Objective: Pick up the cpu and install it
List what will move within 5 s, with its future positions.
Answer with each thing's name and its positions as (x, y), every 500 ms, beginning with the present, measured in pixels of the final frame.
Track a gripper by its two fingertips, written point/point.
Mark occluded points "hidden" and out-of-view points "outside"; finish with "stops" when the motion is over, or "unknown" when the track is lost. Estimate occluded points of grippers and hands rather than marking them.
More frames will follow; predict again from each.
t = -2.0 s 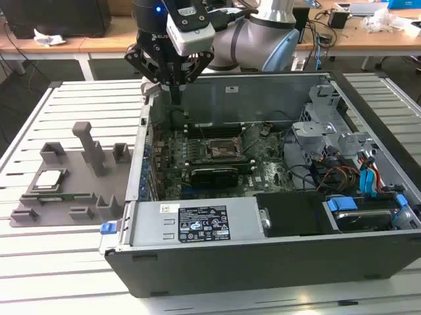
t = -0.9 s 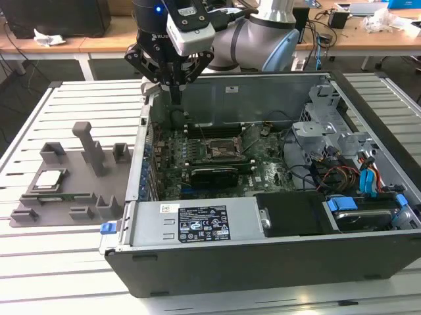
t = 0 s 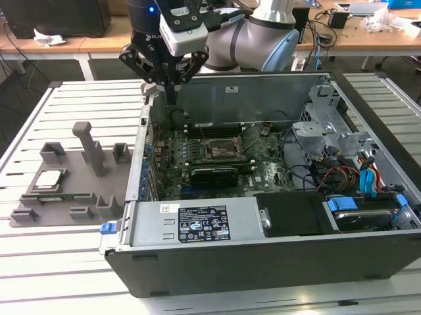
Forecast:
gripper: (174, 107)/(174, 107) (172, 107)/(171, 107) (170, 107)/(170, 107) (167, 108)/(167, 108) (161, 108)/(161, 108) (156, 108)/(155, 108) (149, 108)/(148, 108) (145, 109)/(145, 109) (142, 109)/(141, 109) (138, 109)/(137, 109) (134, 109)/(134, 109)

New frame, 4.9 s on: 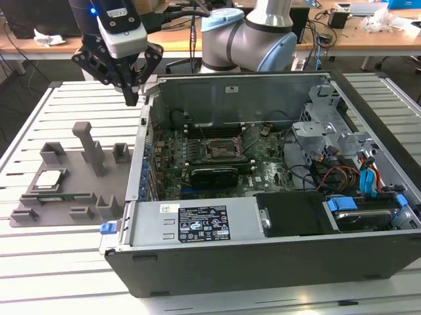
gripper: (135, 109)/(135, 109) (132, 109)/(131, 109) (129, 109)/(129, 109) (127, 109)/(126, 110) (123, 110)/(122, 110) (118, 110)/(118, 110) (113, 110)/(112, 110) (104, 110)/(104, 110) (96, 111)/(95, 111) (86, 111)/(85, 111) (76, 112)/(76, 112)

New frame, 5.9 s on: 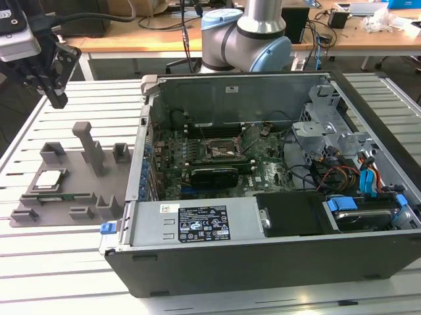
gripper: (62, 112)/(61, 112) (54, 113)/(53, 113) (48, 113)/(47, 113) (40, 113)/(40, 113) (32, 114)/(32, 114) (27, 115)/(27, 115) (26, 120)/(25, 120) (29, 125)/(29, 125) (32, 129)/(32, 129) (34, 132)/(34, 132) (34, 132)/(34, 132)

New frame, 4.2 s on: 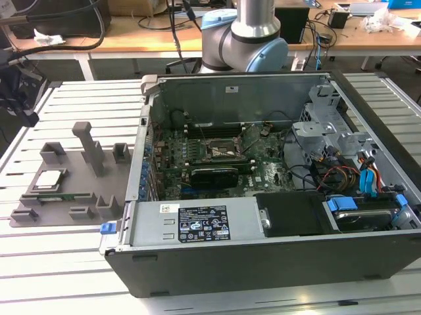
gripper: (34, 131)/(33, 131) (34, 132)/(34, 132) (34, 132)/(34, 132) (34, 132)/(34, 132) (34, 134)/(34, 134) (34, 137)/(34, 137) (34, 142)/(34, 142) (33, 147)/(33, 147) (33, 150)/(33, 150) (34, 152)/(33, 152) (35, 156)/(34, 156)

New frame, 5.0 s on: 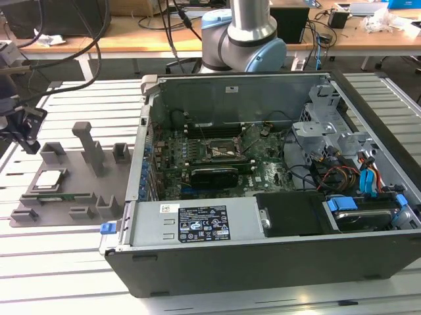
gripper: (35, 156)/(34, 156) (36, 160)/(35, 160) (35, 164)/(35, 164) (36, 168)/(36, 168) (37, 170)/(37, 170) (37, 172)/(37, 172) (39, 175)/(39, 175) (41, 178)/(41, 178) (43, 180)/(43, 180) (45, 182)/(45, 182) (46, 183)/(46, 183)

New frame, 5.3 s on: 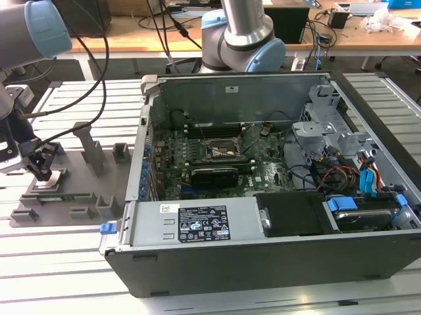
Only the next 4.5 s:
gripper: (46, 183)/(46, 183) (53, 182)/(38, 183) (57, 182)/(33, 182) (59, 181)/(30, 182) (60, 182)/(31, 183) (62, 183)/(33, 185) stops

